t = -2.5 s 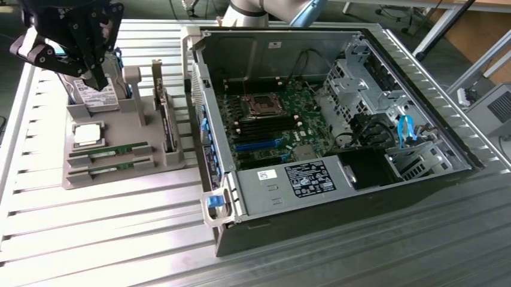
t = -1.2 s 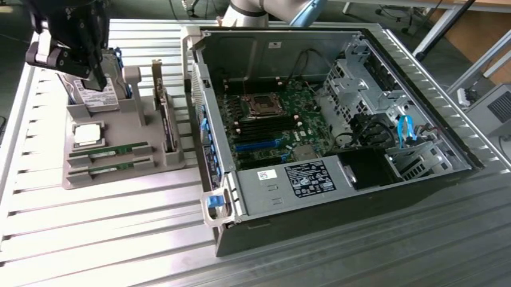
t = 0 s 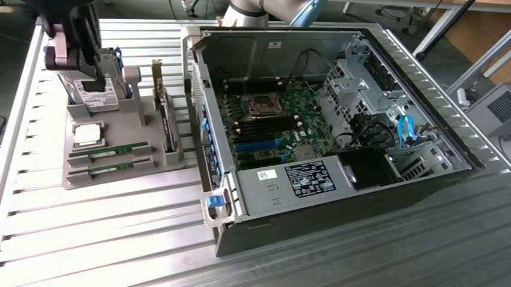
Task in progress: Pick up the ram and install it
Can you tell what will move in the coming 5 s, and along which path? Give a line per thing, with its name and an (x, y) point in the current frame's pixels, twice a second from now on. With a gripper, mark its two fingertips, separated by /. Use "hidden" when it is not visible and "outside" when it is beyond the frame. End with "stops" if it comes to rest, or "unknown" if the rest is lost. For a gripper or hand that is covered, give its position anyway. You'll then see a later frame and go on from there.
black robot gripper: (94, 91)/(96, 88) (94, 91)/(95, 88) (94, 91)/(95, 88) (94, 92)/(95, 90) (93, 94)/(95, 96) (93, 96)/(96, 97) (94, 98)/(96, 98) (94, 100)/(97, 100) (95, 103)/(97, 102) (95, 106)/(98, 104) (96, 108)/(98, 107)

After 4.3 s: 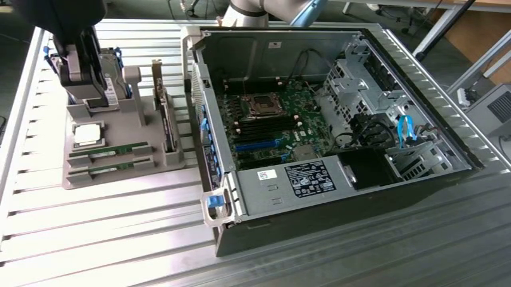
black robot gripper: (95, 104)/(97, 104) (96, 107)/(98, 106) (96, 110)/(98, 108) (97, 113)/(99, 110) (98, 115)/(99, 112) (98, 117)/(100, 114) (99, 120)/(101, 116) (100, 122)/(101, 118) (100, 124)/(101, 120) (100, 127)/(102, 122) (101, 130)/(102, 125)

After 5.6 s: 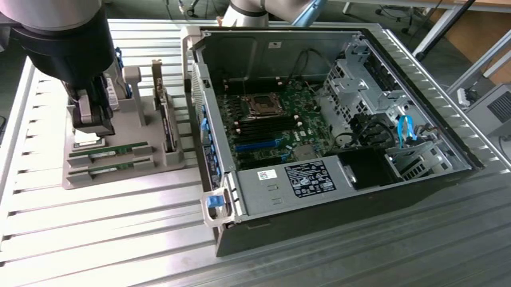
black robot gripper: (101, 134)/(102, 128) (101, 136)/(102, 129) (102, 138)/(103, 131) (102, 140)/(103, 133) (103, 143)/(104, 136) (103, 145)/(104, 138) (104, 147)/(105, 139) (105, 148)/(105, 141) (107, 153)/(107, 145) (107, 155)/(107, 147) (110, 160)/(109, 153)

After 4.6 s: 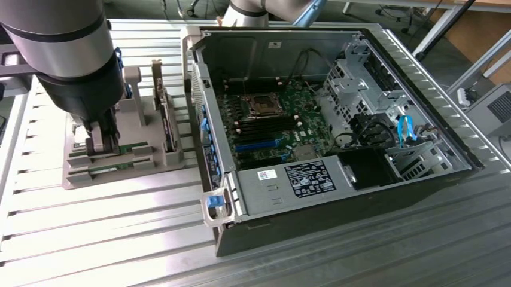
black robot gripper: (107, 155)/(107, 147) (110, 161)/(110, 154) (111, 163)/(110, 156) (112, 163)/(111, 156) (112, 164)/(111, 157) (112, 165)/(112, 158) (113, 166)/(112, 159) stops

